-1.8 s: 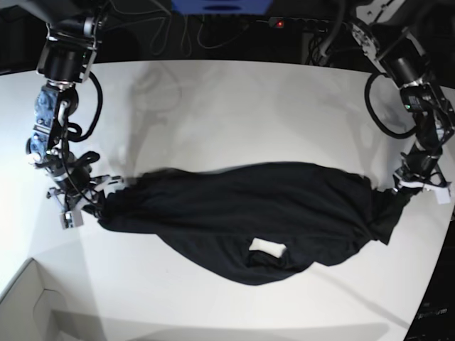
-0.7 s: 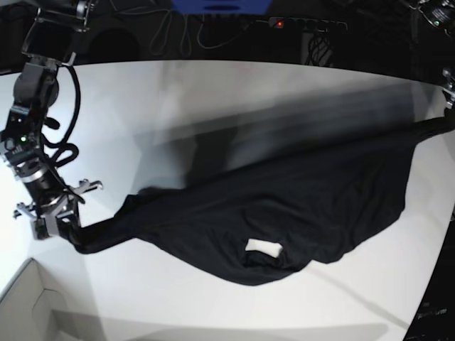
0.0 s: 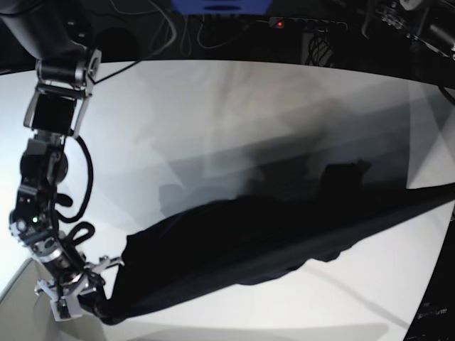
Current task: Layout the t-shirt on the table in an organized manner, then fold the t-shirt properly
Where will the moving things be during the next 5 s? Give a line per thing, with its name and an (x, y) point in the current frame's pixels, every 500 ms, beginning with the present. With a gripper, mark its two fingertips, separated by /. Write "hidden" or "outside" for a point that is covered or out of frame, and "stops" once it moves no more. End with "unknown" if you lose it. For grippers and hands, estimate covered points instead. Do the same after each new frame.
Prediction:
black long-sleeved t-shirt: (257, 238) (263, 237) (270, 233) (277, 230) (276, 230) (274, 230) (276, 229) (276, 229) (281, 224) (294, 207) (301, 198)
robot's left gripper: outside outside outside (453, 214)/(452, 214) (454, 220)/(453, 221) (445, 189)/(445, 190) (453, 176)/(440, 187) (375, 164)/(356, 173) (336, 168)/(336, 169) (409, 144)/(408, 144) (413, 129)/(412, 129)
robot's right gripper: (107, 307)/(106, 308) (118, 320)/(116, 320) (115, 285)/(90, 287) (198, 218)/(171, 226) (294, 171)/(271, 189) (295, 179)/(273, 194) (260, 187)/(235, 203) (194, 185)/(166, 197) (178, 171)/(150, 183) (174, 176)/(145, 187) (203, 170)/(175, 183)

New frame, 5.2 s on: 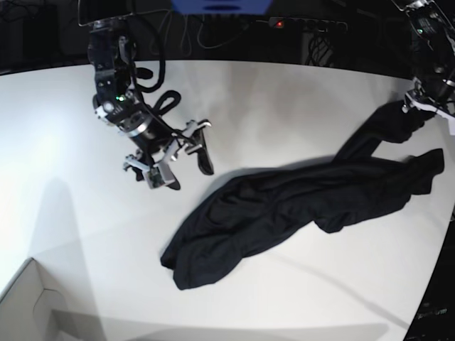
black long-sleeved t-shirt: (300, 198) (301, 196) (301, 196) (301, 196) (301, 196) (301, 196) (301, 196) (302, 196) (304, 195) (306, 194) (309, 192)
robot's left gripper: (410, 128)/(406, 129) (437, 148)/(424, 152) (431, 140)/(419, 145) (444, 172)/(430, 179) (433, 158)/(417, 165) (452, 135)/(430, 156) (438, 154)/(415, 174) (441, 156)/(421, 177) (427, 168)/(427, 169) outside outside
robot's right gripper: (208, 171)/(180, 184) (205, 170)/(177, 183) (219, 183)/(192, 198) (242, 171)/(223, 184) (215, 168)/(196, 182) (202, 180)/(182, 193) (190, 171)/(170, 184) (187, 170)/(168, 183) (184, 170)/(165, 184) (188, 183)/(168, 196) (230, 176)/(211, 192)

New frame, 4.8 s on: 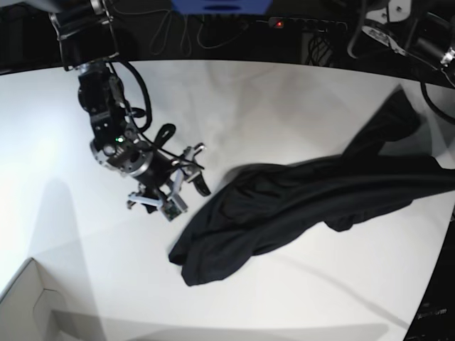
black long-sleeved t-shirt: (307, 193) (313, 190) (313, 190) (318, 193) (324, 197) (319, 214) (282, 257) (246, 285) (202, 257) (188, 236) (187, 237)
robot's left gripper: outside outside outside outside outside outside (435, 331)/(434, 331) outside outside (427, 282)/(427, 282) (355, 194)/(355, 194)
robot's right gripper: (204, 191)/(184, 205) (264, 182)/(244, 196) (266, 178)/(248, 194) (269, 178)/(250, 193) (261, 196)/(260, 197) (185, 281)/(183, 281) outside outside outside (62, 282)/(60, 282) (81, 237)/(80, 237)

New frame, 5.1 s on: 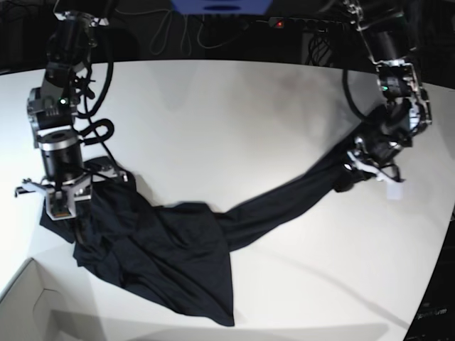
black long-sleeved t-shirt: (186, 237) (179, 241) (179, 240) (179, 240) (179, 240) (171, 244) (173, 244) (173, 244) (173, 244) (174, 240) (176, 228)
robot's left gripper: (337, 189)/(337, 189) (302, 203)/(302, 203) (342, 338)/(342, 338) (377, 242)/(377, 242) (366, 170)/(366, 170) (326, 285)/(326, 285) (374, 267)/(374, 267) (416, 150)/(410, 153) (454, 128)/(445, 135) (446, 142)/(437, 150) (446, 148)/(438, 156)
robot's right gripper: (82, 237)/(80, 237) (82, 226)/(81, 227) (67, 208)/(65, 208) (56, 203)/(55, 203) (59, 202)/(58, 202) (65, 169)/(64, 170) (72, 208)/(58, 209) (116, 255)/(98, 257) (118, 242)/(101, 243) (104, 247)/(103, 247) (133, 254)/(131, 255)

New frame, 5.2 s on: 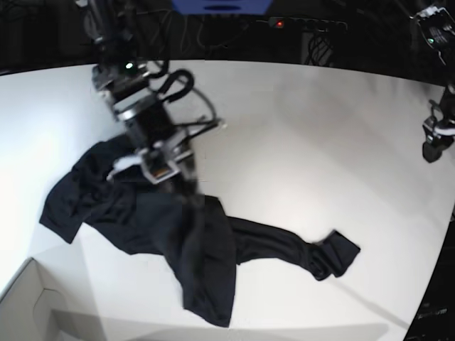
black long-sleeved t-shirt: (176, 224) (173, 208) (173, 205) (173, 205) (173, 206) (184, 204) (210, 197) (237, 190) (260, 181) (278, 171) (287, 165)
robot's left gripper: (438, 150)/(429, 158) (344, 150)/(332, 155) (256, 147)/(224, 139) (213, 153)/(177, 126) (215, 182)/(176, 158) (190, 179)/(185, 176) (261, 181)/(260, 181) (366, 191)/(365, 191) (384, 182)/(384, 182) (430, 174)/(429, 174) (453, 128)/(453, 128)
robot's right gripper: (187, 212)/(186, 213) (218, 179)/(216, 179) (222, 190)/(220, 191) (221, 197)/(220, 198) (216, 197)/(214, 198) (184, 217)/(182, 218) (178, 222)/(176, 222) (261, 154)/(260, 155) (271, 129)/(253, 143) (171, 156)/(147, 166) (123, 161)/(100, 165)

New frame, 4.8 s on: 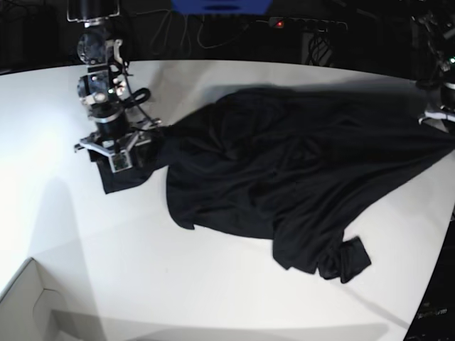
black long-sleeved t-shirt: (288, 168) (286, 162) (286, 160) (285, 161) (279, 162) (272, 153) (274, 148) stops
robot's left gripper: (453, 146)/(452, 146) (450, 119)/(449, 120) (450, 117)/(449, 118) outside outside (441, 118)/(440, 119) outside (454, 102)/(437, 115) outside (431, 99)/(408, 92) (443, 87)/(421, 80)
robot's right gripper: (145, 162)/(121, 169) (87, 136)/(65, 136) (89, 159)/(63, 160) (209, 171)/(187, 183) (135, 183)/(113, 185) (114, 154)/(91, 156) (117, 166)/(93, 169) (123, 166)/(99, 169) stops

